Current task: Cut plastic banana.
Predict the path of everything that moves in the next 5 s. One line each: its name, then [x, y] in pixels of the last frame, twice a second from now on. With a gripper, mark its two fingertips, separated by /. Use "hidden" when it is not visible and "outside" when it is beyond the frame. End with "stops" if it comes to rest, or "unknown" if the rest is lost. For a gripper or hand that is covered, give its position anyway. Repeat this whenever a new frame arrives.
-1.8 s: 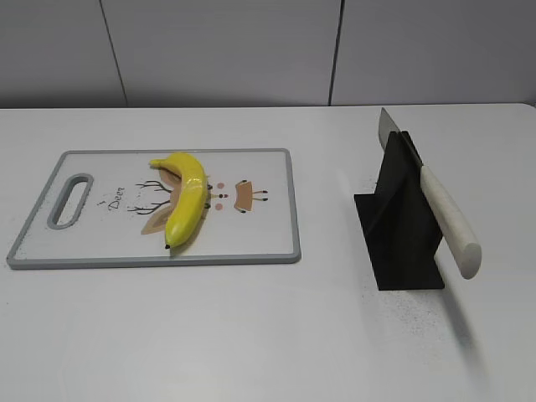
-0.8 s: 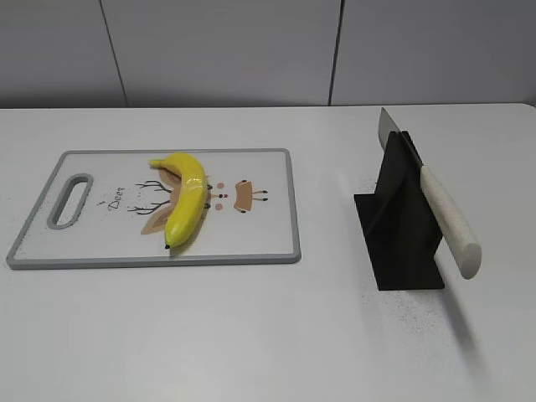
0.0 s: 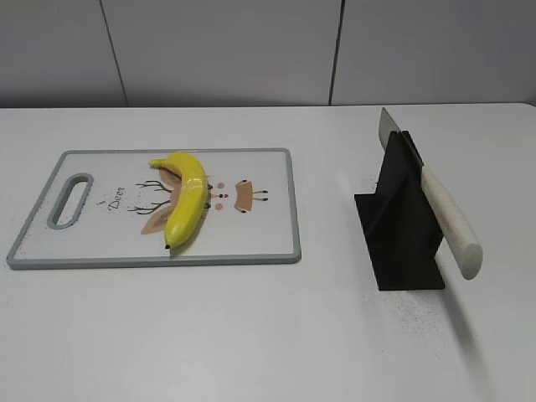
white-handled knife: [429, 184] [429, 184] [429, 184] [429, 185] [430, 185] [441, 171] [454, 142] [440, 79] [426, 15] [343, 19] [248, 65]
robot's left gripper: outside outside outside outside outside outside outside outside outside outside [11, 16]/[13, 67]
robot's right gripper: outside outside [468, 203]/[529, 202] [433, 247]/[480, 247] [438, 259]/[455, 260] [447, 244]/[465, 246] [463, 196]/[482, 198] [477, 109]/[495, 110] [461, 20]/[475, 14] [391, 56]/[398, 48] [323, 84]/[325, 75]

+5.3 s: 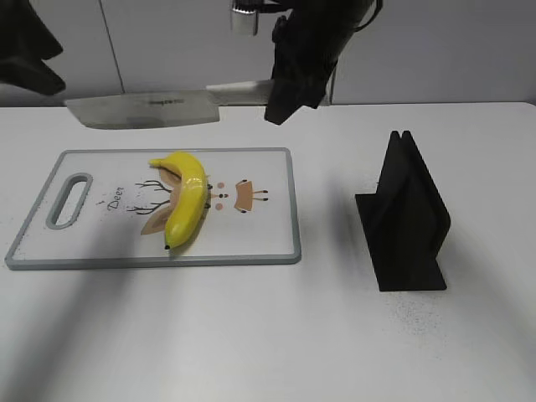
white-handled knife: [197, 104] [198, 103] [194, 99] [192, 95] [200, 123] [214, 169] [219, 164] [219, 137] [219, 110] [239, 62] [294, 24]
robot's left gripper: [51, 46]/[49, 92] [96, 78]/[95, 115] [106, 86]/[104, 119] [105, 107]/[105, 111] [117, 121]/[118, 125] [150, 196]/[150, 199] [152, 170]/[152, 174] [134, 133]/[134, 136] [136, 81]/[148, 118] outside outside
robot's right gripper: [277, 119]/[277, 110] [273, 120]/[273, 111] [266, 117]/[267, 108] [266, 113]/[266, 104] [276, 117]/[278, 108] [283, 204]/[286, 196] [287, 182]/[290, 173] [283, 137]/[286, 126] [281, 123]/[283, 114] [288, 87]/[293, 79] [318, 7]/[329, 2]

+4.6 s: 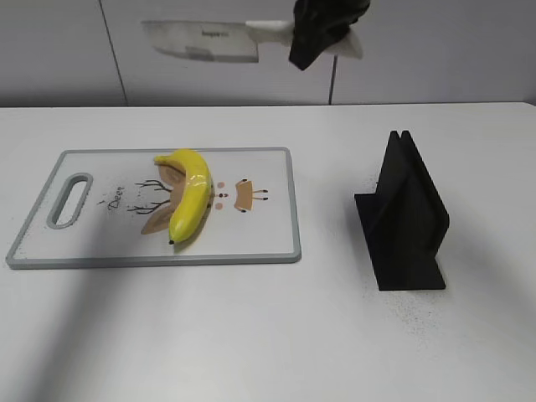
white-handled knife: [249, 39] [312, 18] [412, 57] [483, 115] [487, 132] [470, 144] [455, 152] [451, 152] [447, 164] [437, 182] [433, 186]
robot's right gripper: [298, 65]/[305, 58] [329, 11]/[342, 8] [432, 86]/[449, 84] [508, 162]/[528, 162] [508, 178]/[528, 179] [473, 193]/[492, 194] [466, 193]/[485, 193] [458, 197]/[476, 197] [456, 199]/[475, 199] [444, 216]/[462, 216] [415, 216]/[476, 215]

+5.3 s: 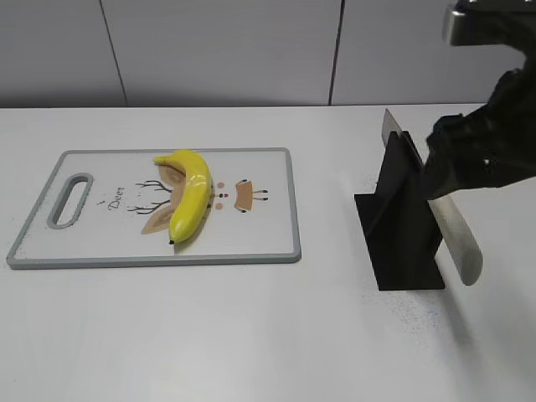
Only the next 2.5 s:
robot's right gripper: [427, 189]/[490, 182] outside outside outside stops

